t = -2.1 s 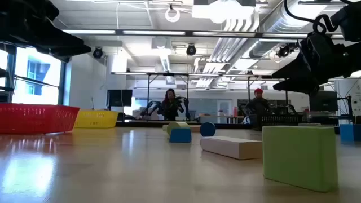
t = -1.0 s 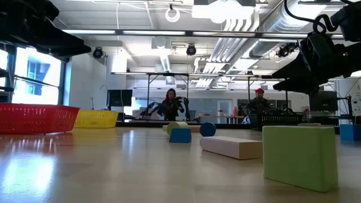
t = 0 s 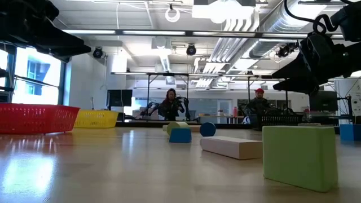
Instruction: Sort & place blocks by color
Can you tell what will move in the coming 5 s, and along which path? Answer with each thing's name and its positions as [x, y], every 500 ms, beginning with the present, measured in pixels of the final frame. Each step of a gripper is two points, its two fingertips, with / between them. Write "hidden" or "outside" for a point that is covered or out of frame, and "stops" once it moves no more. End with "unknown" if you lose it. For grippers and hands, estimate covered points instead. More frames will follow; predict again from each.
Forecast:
robot's left gripper: [90, 50]/[84, 45] [90, 50]/[84, 44] [90, 50]/[84, 44] [90, 50]/[84, 45] [90, 51]/[85, 41] [90, 52]/[85, 41] [92, 43]/[87, 33] stops
robot's right gripper: [271, 79]/[272, 88] [271, 79]/[272, 88] [271, 79]/[272, 88] [271, 79]/[272, 88] [270, 76]/[272, 87] [267, 59]/[268, 72] [264, 22]/[264, 38] [237, 13]/[243, 30] [208, 14]/[220, 32] [206, 57]/[225, 67] [199, 96]/[220, 101]

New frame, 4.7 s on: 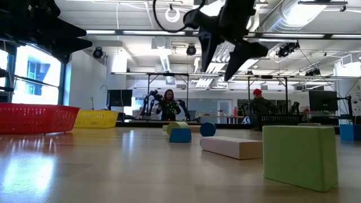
blue cylinder block: [208, 130] [208, 130] [208, 130] [208, 130] [219, 114] [231, 99] [244, 91] [258, 85] [265, 96] hidden hidden
robot's left gripper: [92, 44]/[87, 35] [92, 45]/[87, 36] [91, 50]/[86, 42] [91, 49]/[86, 42] [91, 49]/[86, 42] [89, 57]/[84, 51] [89, 57]/[84, 49] [89, 56]/[84, 49] [89, 56]/[84, 49] [89, 56]/[84, 48] [92, 45]/[85, 37]
robot's right gripper: [204, 75]/[224, 83] [198, 107]/[220, 111] [197, 116]/[219, 119] [198, 132]/[219, 134] [210, 132]/[218, 132] [218, 106]/[226, 105] [242, 74]/[248, 72] [255, 84]/[261, 81] [260, 103]/[265, 101] [265, 113]/[269, 111] [269, 119]/[273, 117]

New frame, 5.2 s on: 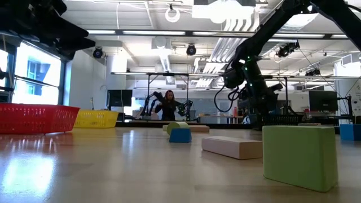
robot's left gripper: [95, 44]/[89, 36] [103, 44]/[99, 37] [86, 41]/[78, 26] [36, 50]/[32, 29] [2, 84]/[3, 69] outside outside outside outside outside [57, 97]/[56, 94]
robot's right gripper: [269, 119]/[275, 115] [267, 112]/[274, 107] [252, 95]/[260, 91] [247, 91]/[254, 87] [244, 89]/[251, 85] [243, 89]/[251, 84] [241, 89]/[249, 84] [240, 89]/[248, 85] [240, 89]/[247, 85] [240, 89]/[248, 87] [226, 83]/[234, 85]

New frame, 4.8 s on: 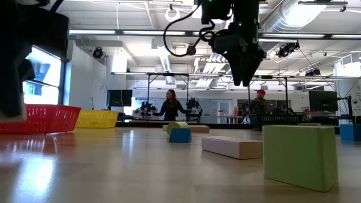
short plain wooden block: [7, 112] [16, 101] [24, 89] [32, 81] [36, 89] [35, 96] [32, 98] [29, 99] [32, 102] [39, 104] [43, 105]
robot's left gripper: [26, 118]/[22, 115] [68, 81]/[68, 79] [52, 80]/[53, 81] [49, 89]/[47, 89] [50, 97]/[46, 98] [48, 108]/[42, 109] [44, 108]/[38, 109] [42, 109]/[36, 110] [46, 112]/[40, 113] [51, 113]/[46, 114] [54, 113]/[48, 114]
robot's right gripper: [237, 86]/[244, 86] [208, 78]/[215, 81] [179, 68]/[180, 69] [184, 80]/[178, 79] [182, 92]/[172, 89] [182, 105]/[170, 100] [185, 121]/[172, 115] [185, 134]/[172, 126] [185, 135]/[174, 129] [184, 135]/[176, 130] [185, 135]/[176, 130]

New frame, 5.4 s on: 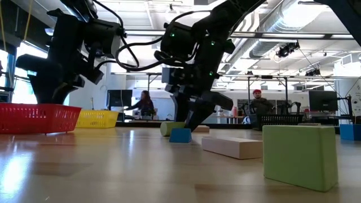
yellow-green cylinder block: [174, 129] [175, 129] [170, 115] [146, 82] [137, 61] [136, 58] [136, 59] [126, 71] [111, 82] [108, 93] [104, 105]
robot's left gripper: [53, 113]/[43, 114] [54, 113]/[45, 114] [58, 108]/[49, 109] [100, 84]/[95, 82] [128, 67]/[124, 64] [137, 60]/[135, 56] [136, 61]/[135, 59] [122, 72]/[123, 74] [106, 79]/[109, 81] [100, 93]/[103, 95] [98, 103]/[101, 105]
robot's right gripper: [185, 135]/[177, 130] [185, 134]/[182, 132] [177, 119]/[175, 118] [150, 86]/[150, 86] [139, 64]/[140, 65] [140, 63]/[141, 64] [140, 64]/[142, 64] [157, 76]/[158, 75] [158, 77]/[160, 77] [158, 77]/[161, 77] [168, 82]/[169, 82]

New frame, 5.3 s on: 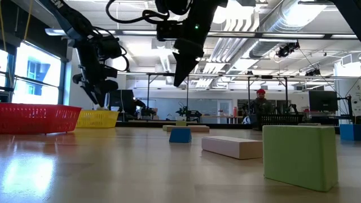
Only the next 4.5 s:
long wooden plank block: [188, 129] [188, 129] [188, 129] [188, 129] [188, 129] [185, 126] [179, 119] [173, 112] [154, 87] [137, 63]
robot's left gripper: [97, 103]/[102, 106] [102, 98]/[107, 100] [121, 68]/[124, 66] [119, 61]/[121, 58] [119, 61]/[121, 58] [119, 61]/[121, 58] [119, 61]/[121, 58] [118, 62]/[123, 57] [120, 59]/[125, 51] [121, 57]/[125, 49]
robot's right gripper: [176, 86]/[177, 84] [177, 88]/[179, 86] [184, 96]/[185, 96] [192, 116]/[192, 115] [195, 126]/[196, 124] [199, 134]/[199, 131] [200, 135]/[201, 134] [194, 121]/[194, 120] [164, 91]/[165, 89] [146, 70]/[148, 68]

